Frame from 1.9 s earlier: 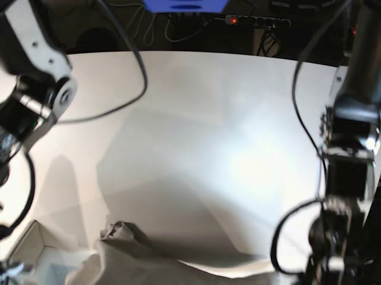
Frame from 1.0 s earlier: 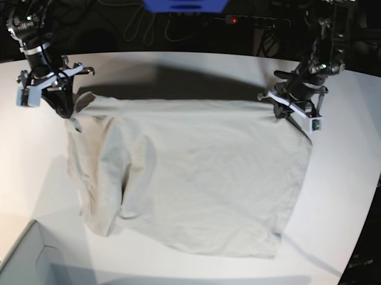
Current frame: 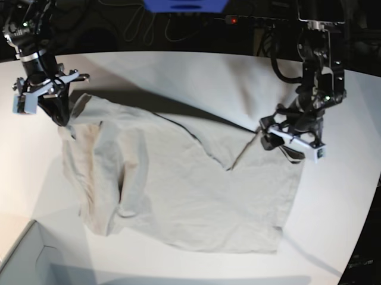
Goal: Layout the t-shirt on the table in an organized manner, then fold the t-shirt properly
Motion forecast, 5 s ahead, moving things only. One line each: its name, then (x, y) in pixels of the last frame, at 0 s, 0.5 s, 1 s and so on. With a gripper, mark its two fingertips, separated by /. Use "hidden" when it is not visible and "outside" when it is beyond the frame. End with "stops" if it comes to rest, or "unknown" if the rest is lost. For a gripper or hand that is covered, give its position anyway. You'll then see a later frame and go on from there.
beige t-shirt: (176, 178) (176, 178) (176, 178) (174, 177) (186, 156) (189, 151) (190, 151) (191, 153) (191, 150) stops
robot's left gripper: (287, 141)/(264, 148) (276, 132)/(255, 140) (261, 136)/(259, 137) (299, 152)/(298, 152) (332, 109)/(331, 109) (327, 104)/(326, 105) (331, 106)/(330, 107) (338, 107)/(338, 107) stops
robot's right gripper: (65, 123)/(64, 123) (65, 126)/(64, 126) (66, 126)/(65, 126) (67, 116)/(66, 116) (85, 83)/(85, 83) (75, 63)/(63, 61) (97, 100)/(82, 102) (129, 89)/(114, 93) (80, 61)/(65, 61) (82, 80)/(61, 80) (94, 73)/(75, 72)

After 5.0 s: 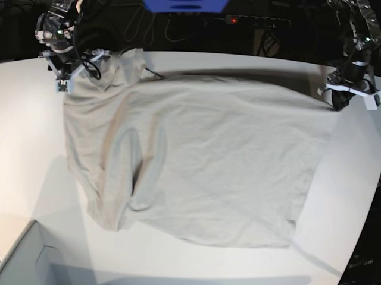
beige t-shirt: (191, 150) (186, 150) (186, 190) (183, 230) (167, 264) (164, 262) (166, 219) (168, 177) (168, 160) (168, 162) (170, 165)
robot's left gripper: (339, 106)/(339, 107) (337, 102)/(337, 102) (329, 148)/(328, 148) outside outside outside (310, 244)/(309, 244) (323, 136)/(322, 136) (332, 117)/(331, 117) (328, 116)/(327, 116) (323, 152)/(322, 152)
robot's right gripper: (94, 73)/(75, 72) (70, 73)/(69, 73) (52, 140)/(51, 140) outside outside outside (48, 203)/(47, 203) (42, 122)/(41, 122) (42, 99)/(41, 99) (41, 122)/(40, 122) (64, 155)/(64, 155)

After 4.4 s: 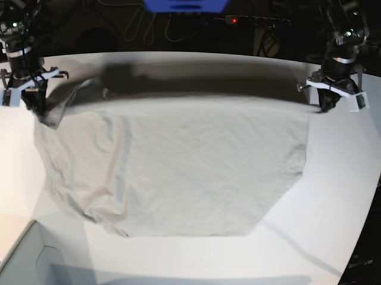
beige t-shirt: (168, 161) (170, 165) (172, 168) (174, 172) (174, 172) (174, 172) (174, 172) (176, 174) (179, 178) (180, 176) (182, 169)
robot's left gripper: (326, 108)/(326, 108) (324, 149)/(323, 149) (322, 157)/(321, 158) (327, 154)/(310, 159) (322, 127)/(303, 135) (320, 126)/(302, 135) (313, 127)/(309, 129) (312, 124)/(311, 125) (334, 136)/(333, 137) (340, 166)/(339, 166) (332, 112)/(331, 112)
robot's right gripper: (41, 111)/(40, 111) (63, 148)/(62, 148) (76, 171)/(76, 171) (79, 174)/(61, 177) (72, 142)/(54, 145) (63, 136)/(45, 138) (54, 139)/(38, 139) (49, 125)/(48, 125) (30, 151)/(29, 151) (32, 173)/(31, 173) (33, 131)/(32, 131)

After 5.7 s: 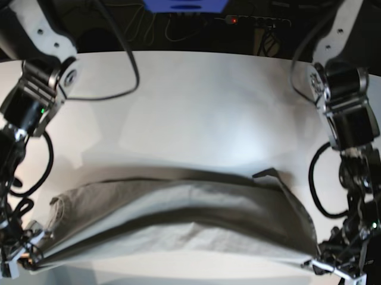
beige t-shirt: (182, 220) (168, 260) (175, 230) (187, 165) (190, 139) (192, 132) stops
robot's left gripper: (321, 263)/(320, 264) outside (324, 254)/(323, 254) (341, 133)/(340, 134) (335, 86)/(335, 86) (339, 87)/(338, 87) (347, 86)/(341, 93) (370, 148)/(359, 162) (334, 188)/(318, 199) (330, 174)/(314, 185) (326, 168)/(320, 172)
robot's right gripper: (35, 262)/(33, 262) outside (29, 237)/(28, 237) (38, 128)/(37, 128) (53, 93)/(52, 93) (55, 73)/(54, 73) (51, 81)/(38, 82) (37, 121)/(21, 121) (64, 155)/(47, 157) (64, 182)/(48, 183) (82, 178)/(67, 182)

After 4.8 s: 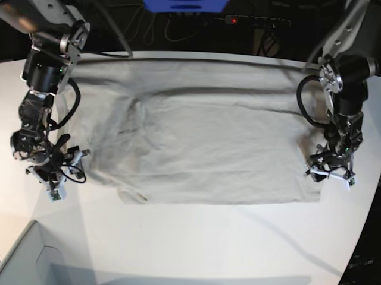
beige t-shirt: (192, 131) (192, 131) (192, 131) (190, 130) (192, 115) (192, 111) (192, 110) (192, 110) (192, 110) (189, 113) (190, 115)
robot's left gripper: (330, 167)/(316, 176) (322, 169)/(321, 170) (322, 170)/(321, 170) (331, 183)/(330, 184) (338, 139)/(338, 139) (337, 135)/(337, 136) (337, 132)/(336, 132) (337, 132)/(336, 132) (337, 132)/(336, 133) (337, 132)/(336, 133) (336, 127)/(331, 131)
robot's right gripper: (81, 175)/(66, 179) (82, 169)/(68, 172) (77, 166)/(76, 166) (60, 170)/(59, 170) (72, 112)/(71, 112) (58, 126)/(38, 130) (97, 153)/(78, 159) (101, 139)/(90, 143) (89, 151)/(89, 151) (72, 179)/(71, 179) (75, 173)/(72, 174)

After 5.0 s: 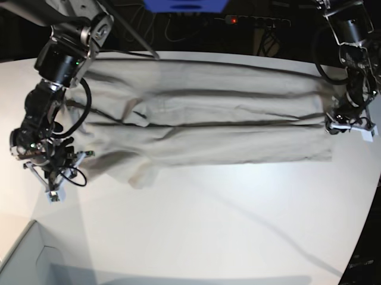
robot's left gripper: (336, 127)/(331, 131) (354, 144)/(336, 160) (338, 156)/(317, 168) (335, 158)/(314, 168) (325, 161)/(324, 161) (324, 161)/(324, 161) (326, 160)/(325, 161) (326, 160)/(325, 161) (326, 160)/(325, 161) (330, 175)/(329, 175) (329, 173)/(329, 173)
robot's right gripper: (75, 173)/(72, 174) (76, 173)/(72, 174) (83, 174)/(78, 175) (79, 175)/(74, 176) (79, 175)/(74, 176) (92, 172)/(75, 176) (97, 169)/(80, 173) (91, 161)/(74, 164) (87, 161)/(79, 163) (79, 181)/(78, 181) (89, 169)/(72, 173)

